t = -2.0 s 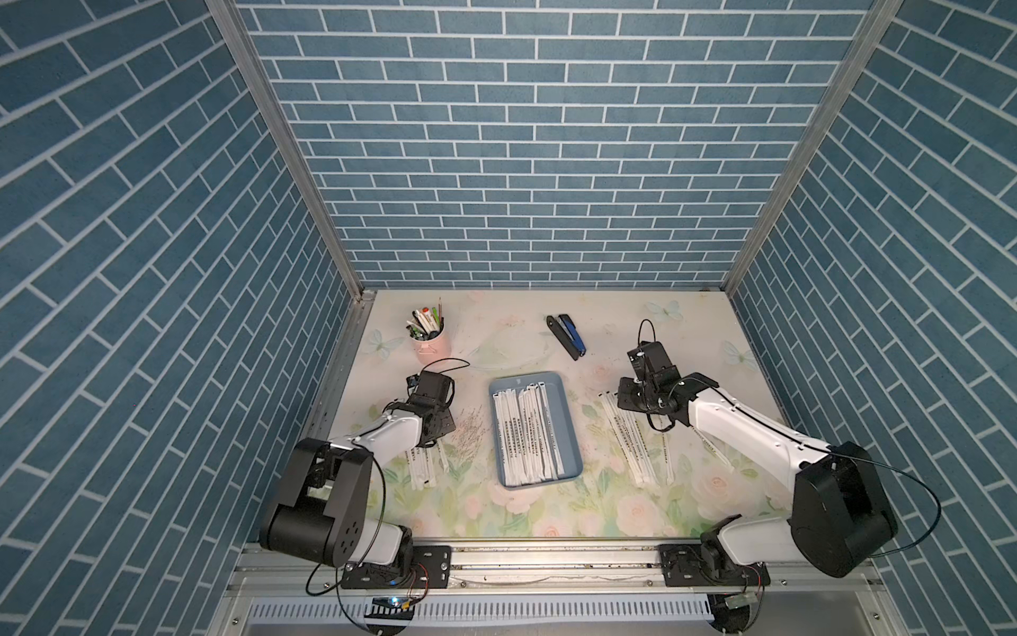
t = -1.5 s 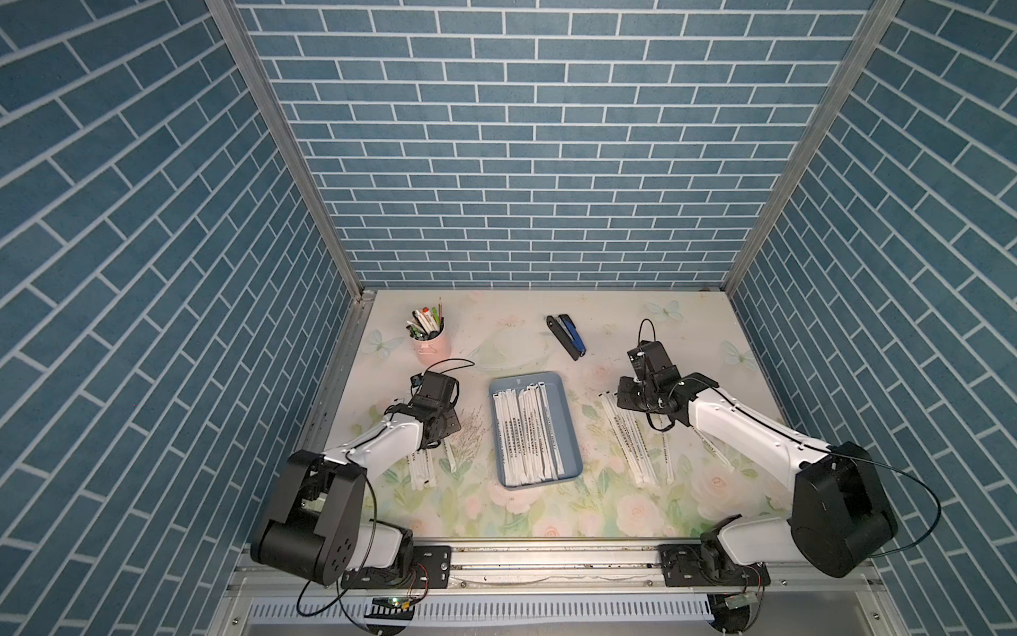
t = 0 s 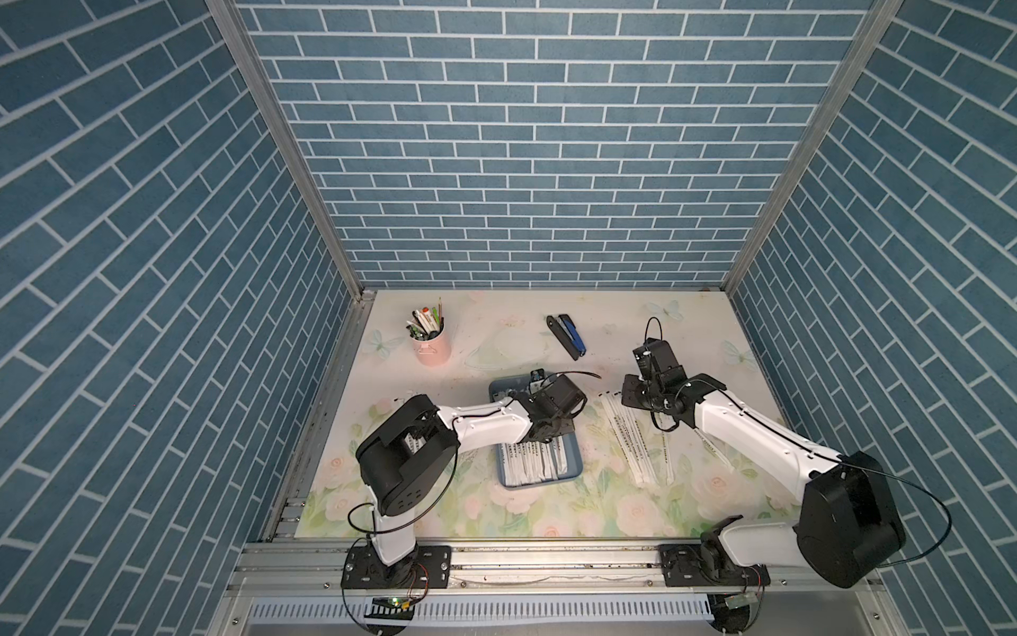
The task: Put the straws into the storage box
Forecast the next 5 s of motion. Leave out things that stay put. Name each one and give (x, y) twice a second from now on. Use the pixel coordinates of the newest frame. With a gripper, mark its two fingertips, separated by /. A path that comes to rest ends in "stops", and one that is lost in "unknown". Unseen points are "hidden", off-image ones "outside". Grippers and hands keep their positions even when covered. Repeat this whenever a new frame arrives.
white paper-wrapped straw: (664, 437) (664, 437) (664, 437) (664, 437) (664, 437) (662, 435) (636, 431) (577, 426) (554, 426) stops
robot's left gripper: (557, 422)/(558, 422) (555, 426)/(556, 425) (554, 425)/(559, 424) (535, 391)/(551, 388) (457, 385)/(479, 378) (463, 385)/(485, 379) (458, 383)/(480, 377) (449, 388)/(471, 382) stops
robot's right gripper: (627, 391)/(635, 392) (627, 391)/(635, 392) (632, 394)/(639, 395) (660, 420)/(673, 422) (661, 435)/(671, 437) (663, 436)/(665, 436) (638, 407)/(639, 407) (552, 410)/(553, 410) (556, 420)/(557, 420) stops

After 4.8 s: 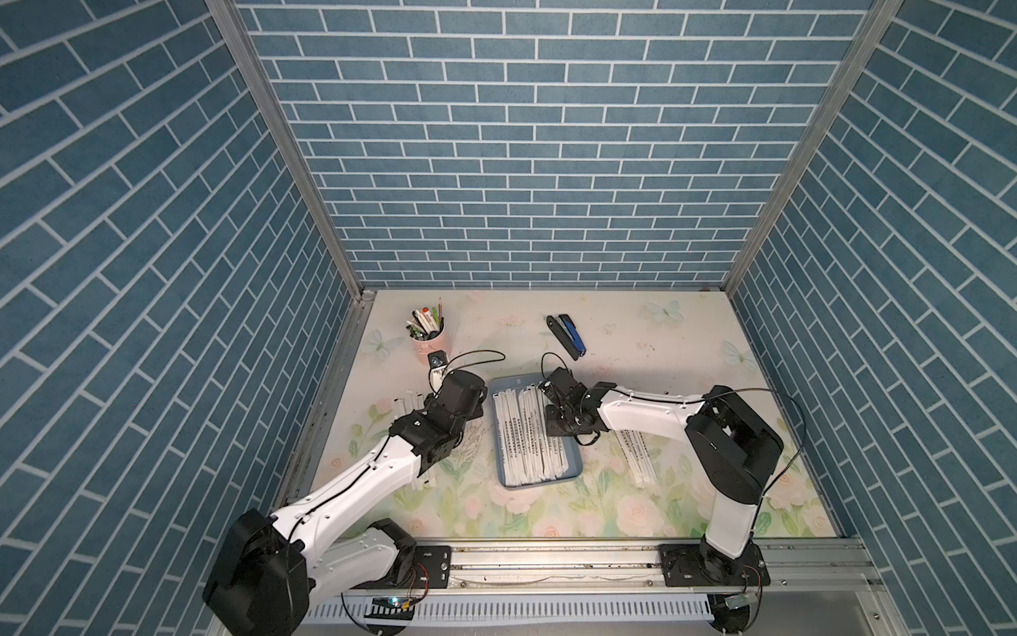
white paper-wrapped straw: (427, 439) (427, 439) (427, 439) (427, 439) (427, 439) (431, 439) (433, 438) (434, 437) (437, 438) (460, 430) (513, 421)
robot's left gripper: (449, 393)/(471, 387) (434, 397)/(452, 390) (410, 424)/(418, 420) (418, 431)/(425, 428) (421, 428)/(428, 424) (424, 430)/(431, 427) (422, 423)/(432, 418) (427, 425)/(435, 421) (432, 423)/(433, 423) (439, 424)/(440, 424) (524, 392)/(525, 392)
robot's right gripper: (555, 426)/(556, 425) (552, 423)/(561, 422) (555, 403)/(566, 403) (569, 401)/(580, 401) (568, 400)/(579, 400) (568, 400)/(579, 400) (569, 400)/(579, 400) (569, 401)/(579, 401) (569, 401)/(579, 401) (570, 400)/(580, 400) (599, 380)/(610, 382)

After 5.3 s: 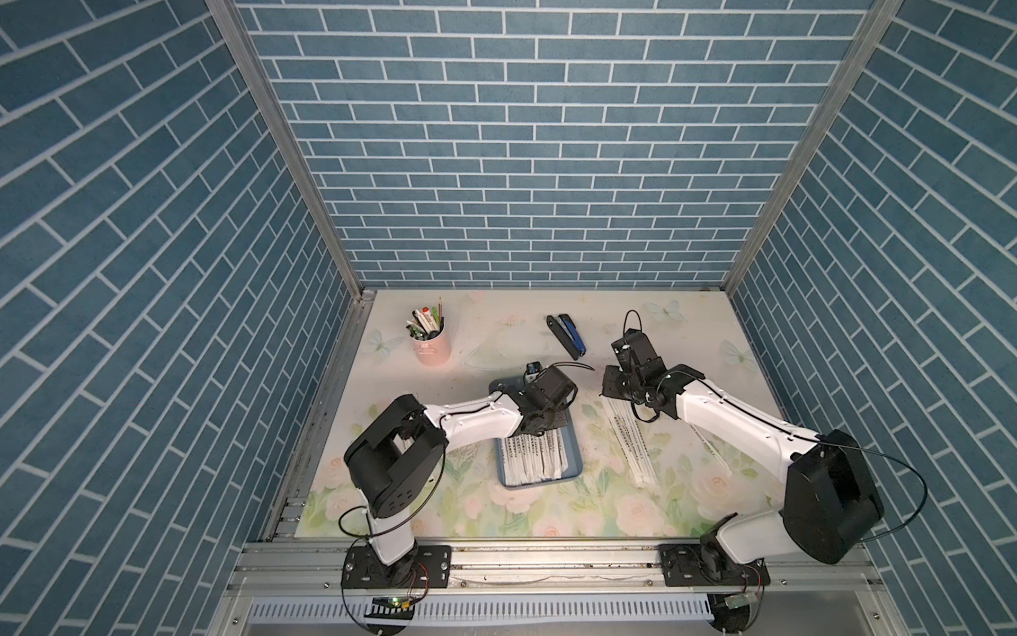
white paper-wrapped straw: (698, 432) (698, 432) (698, 432) (698, 432) (698, 432) (698, 432) (696, 432) (689, 432) (682, 431) (609, 423) (537, 415)
robot's left gripper: (552, 415)/(553, 415) (563, 418)/(564, 418) (563, 419)/(566, 418) (558, 402)/(569, 401) (482, 360)/(506, 357) (457, 378)/(482, 374) (459, 379)/(484, 375) (461, 377)/(485, 374) (457, 388)/(480, 384) (449, 394)/(472, 388) (440, 410)/(462, 402)
robot's right gripper: (606, 381)/(616, 382) (607, 384)/(618, 385) (608, 385)/(618, 386) (619, 385)/(629, 386) (676, 411)/(696, 418) (692, 423)/(717, 441) (681, 425)/(703, 442) (673, 427)/(688, 435) (680, 428)/(681, 429) (614, 379)/(615, 380) (530, 406)/(531, 406)

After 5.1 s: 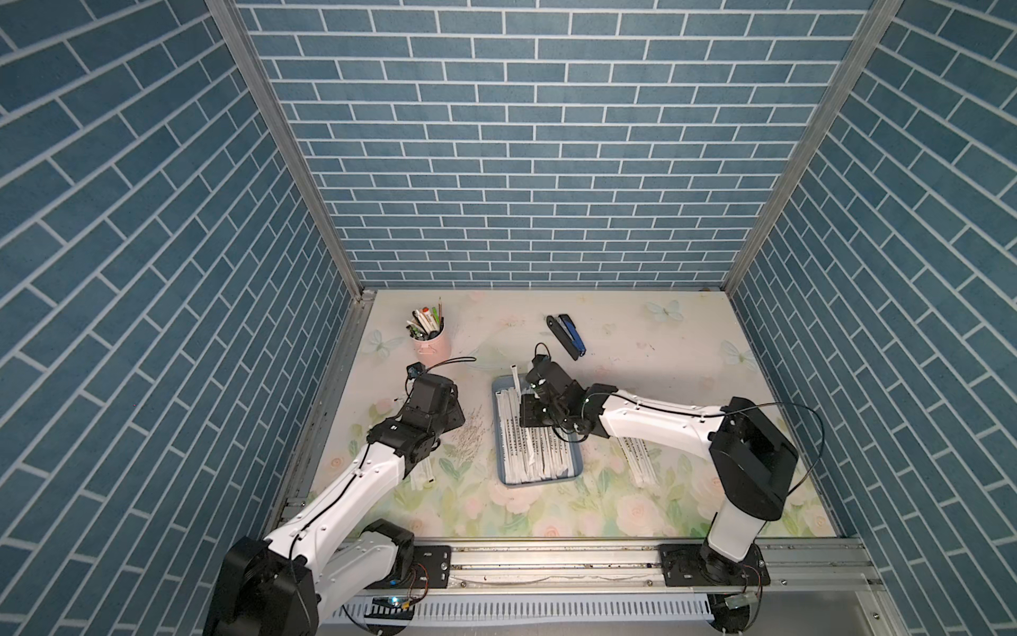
white paper-wrapped straw: (523, 413) (520, 421) (517, 429) (513, 434) stops
robot's left gripper: (435, 411)/(457, 403) (431, 410)/(453, 401) (434, 408)/(455, 399) (435, 407)/(456, 398) (435, 407)/(456, 398) (436, 408)/(457, 400) (423, 409)/(434, 403) (418, 428)/(427, 423) (417, 432)/(427, 427) (418, 432)/(427, 428) (428, 425)/(429, 425)
robot's right gripper: (520, 411)/(521, 411) (510, 424)/(511, 424) (502, 434)/(502, 434) (500, 438)/(501, 439) (493, 432)/(497, 433) (493, 430)/(501, 432) (504, 406)/(514, 408) (539, 391)/(549, 393) stops

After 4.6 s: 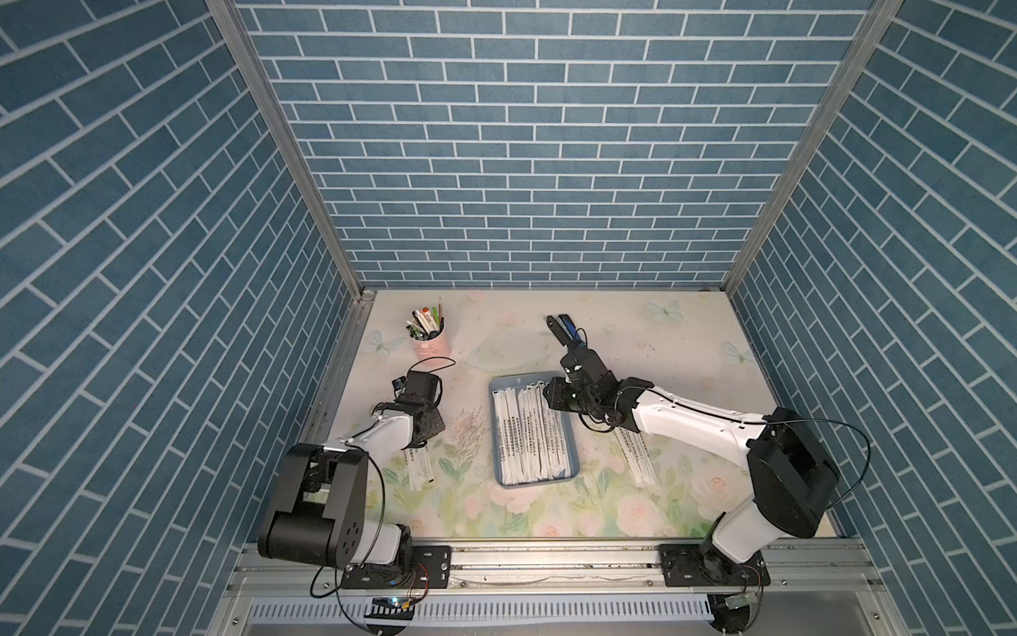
white paper-wrapped straw: (423, 440) (428, 432) (440, 420) (481, 416) (507, 434) stops
robot's left gripper: (419, 430)/(427, 427) (429, 425)/(430, 425) (429, 403)/(429, 403) (497, 394)/(498, 394) (510, 415)/(511, 414) (505, 420)/(506, 420) (502, 424)/(505, 424) (488, 413)/(504, 410) (406, 403)/(427, 391) (428, 389)/(452, 379) (458, 392)/(484, 386)
robot's right gripper: (543, 392)/(553, 393) (546, 389)/(556, 391) (547, 388)/(557, 390) (555, 382)/(565, 384) (556, 382)/(566, 383) (558, 382)/(567, 384) (558, 381)/(567, 383) (558, 381)/(567, 383) (562, 389)/(570, 390) (613, 426)/(619, 424) (611, 434)/(620, 432)

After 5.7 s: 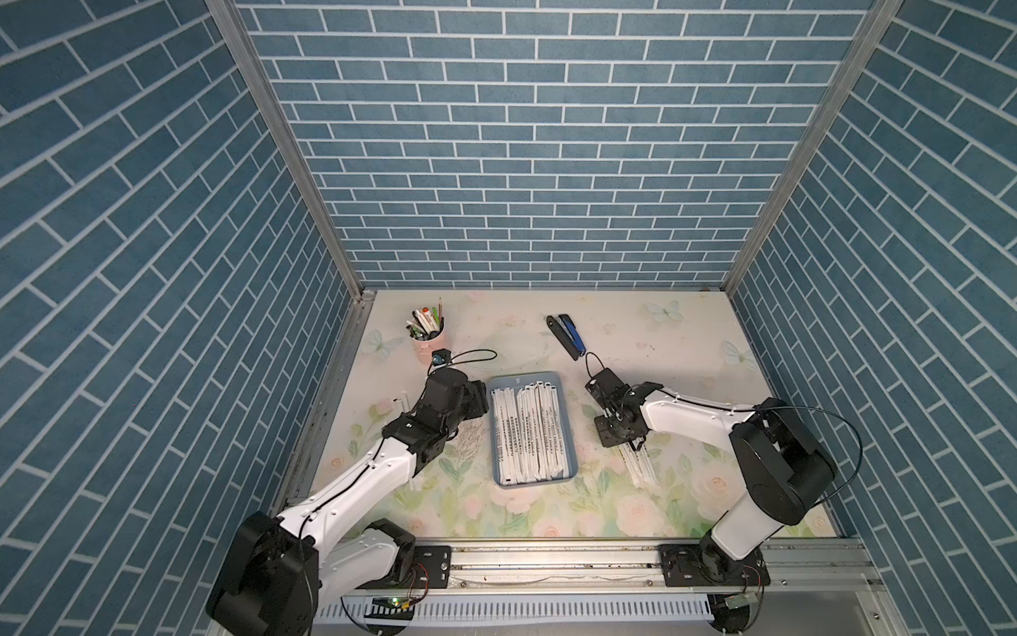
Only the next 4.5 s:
white paper-wrapped straw: (618, 439) (603, 432) (552, 414) (511, 422) (513, 426) stops
robot's left gripper: (460, 392)/(485, 386) (461, 392)/(486, 387) (456, 400)/(481, 393) (449, 398)/(474, 390) (448, 402)/(473, 395) (448, 403)/(473, 396) (430, 407)/(450, 399) (409, 424)/(419, 417) (409, 432)/(421, 426) (410, 435)/(421, 430)
robot's right gripper: (611, 435)/(616, 433) (607, 432)/(608, 432) (543, 407)/(544, 407) (508, 423)/(509, 423) (510, 431)/(511, 431) (508, 432)/(513, 432) (513, 414)/(521, 414) (544, 403)/(553, 404) (553, 405)/(561, 405) (553, 403)/(561, 404)

